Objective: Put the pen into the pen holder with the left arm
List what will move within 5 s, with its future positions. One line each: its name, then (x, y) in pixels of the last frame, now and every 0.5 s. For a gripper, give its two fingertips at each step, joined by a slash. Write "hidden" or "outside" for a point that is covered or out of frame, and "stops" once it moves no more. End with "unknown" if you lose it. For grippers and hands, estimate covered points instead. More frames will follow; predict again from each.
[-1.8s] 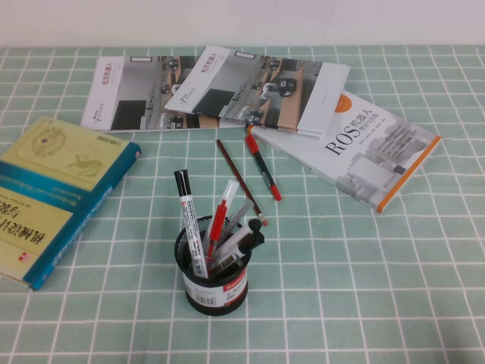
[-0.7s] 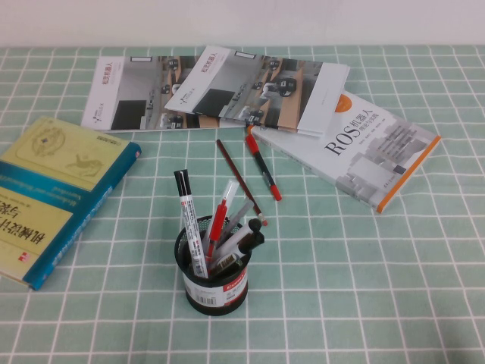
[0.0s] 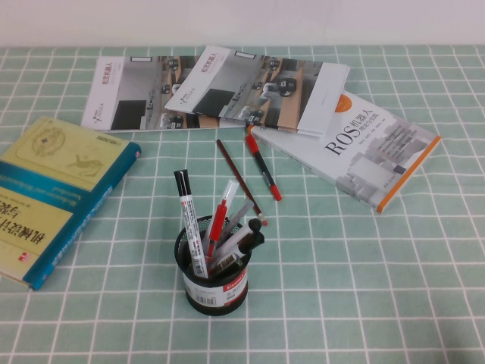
robot's left gripper: outside outside (23, 186)/(23, 186) (139, 95)/(139, 95) (227, 118)/(227, 118) (227, 141)/(234, 140) (219, 160)/(246, 155) (221, 175)/(247, 171) (219, 181)/(242, 178) (223, 180)/(245, 178) (227, 183)/(229, 183)

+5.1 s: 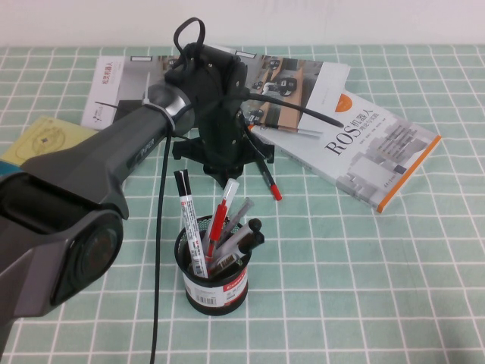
red and black pencil: hidden (238, 148) (249, 32) (204, 65) (187, 133) (201, 180) (218, 199) (218, 211) (218, 223) (218, 235) (218, 235)
robot's left gripper: (228, 183)/(229, 183) (238, 141)/(240, 141) (253, 9)/(255, 9) (212, 11)/(214, 12) (182, 153)/(184, 154) (199, 187)/(200, 188) (215, 203)/(217, 204) (218, 211)/(222, 214) (196, 200)/(229, 222) (109, 207)/(109, 207) (26, 286)/(27, 287)

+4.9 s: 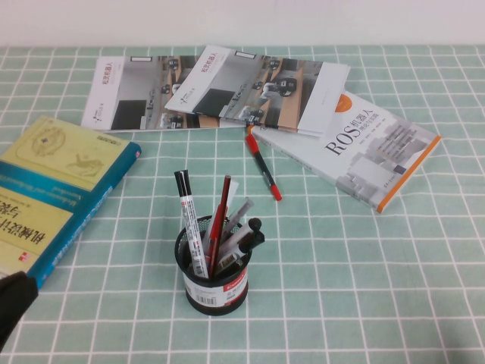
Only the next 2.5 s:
robot's left gripper: (29, 282)/(29, 282) (32, 278)/(32, 278) outside outside outside outside

